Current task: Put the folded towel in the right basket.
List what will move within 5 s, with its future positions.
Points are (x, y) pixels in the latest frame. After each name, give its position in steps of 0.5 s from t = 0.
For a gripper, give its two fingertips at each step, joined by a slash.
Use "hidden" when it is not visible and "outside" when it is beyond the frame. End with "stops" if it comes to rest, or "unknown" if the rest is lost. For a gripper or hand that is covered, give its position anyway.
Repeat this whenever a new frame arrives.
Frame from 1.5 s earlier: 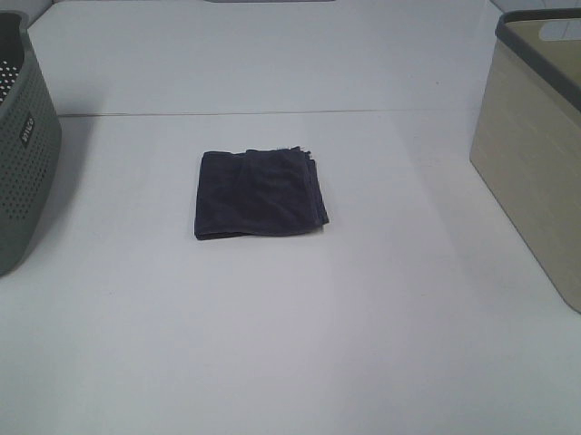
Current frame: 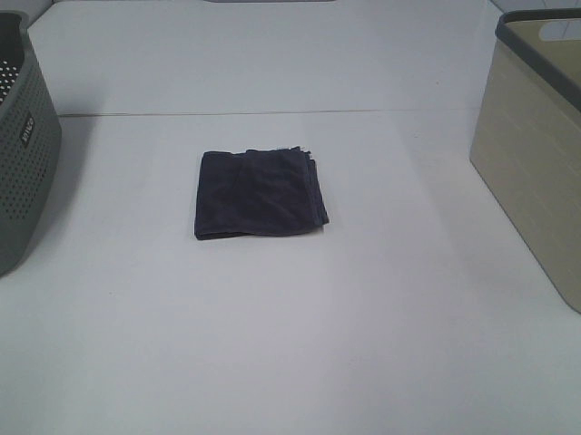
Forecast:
dark folded towel: (260, 194) (260, 194) (260, 194) (260, 194) (260, 194) (260, 194) (260, 194) (260, 194) (260, 194) (220, 200) (265, 121)
black robot gripper: outside outside outside outside outside outside (341, 63)/(416, 101) (295, 142)/(353, 170) (283, 154)/(335, 180) (238, 147)/(265, 194) outside

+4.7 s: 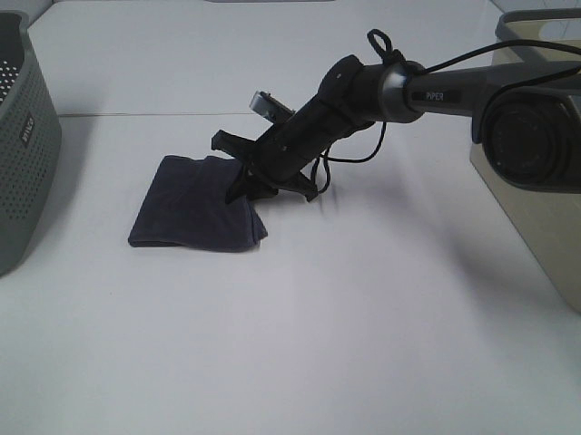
dark folded towel: (199, 204) (322, 48) hidden hidden hidden hidden hidden hidden hidden hidden hidden

